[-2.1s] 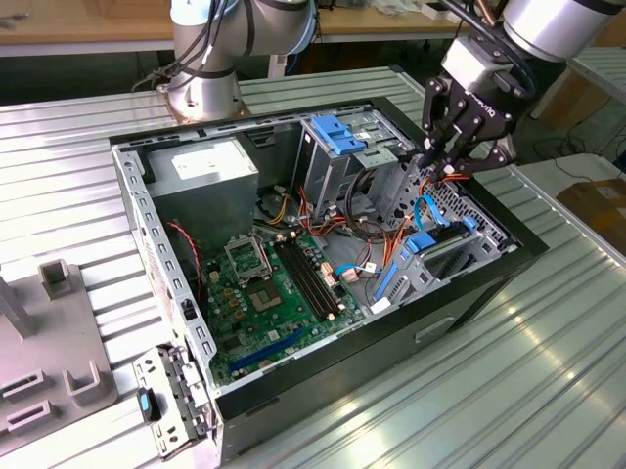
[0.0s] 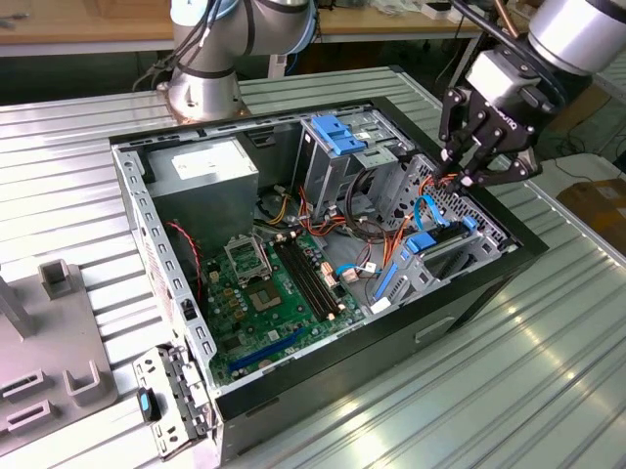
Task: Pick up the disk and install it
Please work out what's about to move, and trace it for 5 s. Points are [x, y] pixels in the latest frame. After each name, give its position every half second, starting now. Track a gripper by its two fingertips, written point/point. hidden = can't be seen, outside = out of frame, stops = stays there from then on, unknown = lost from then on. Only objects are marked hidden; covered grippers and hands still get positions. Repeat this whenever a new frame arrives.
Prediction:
gripper: [442, 176]/[452, 187] [453, 186]/[463, 199] [456, 189]/[466, 201] [456, 189]/[466, 201] [456, 189]/[466, 201] [462, 187]/[472, 199] [469, 183]/[480, 195] [468, 175]/[478, 186] [466, 170]/[477, 181] [466, 164]/[476, 174] [466, 160]/[477, 170]

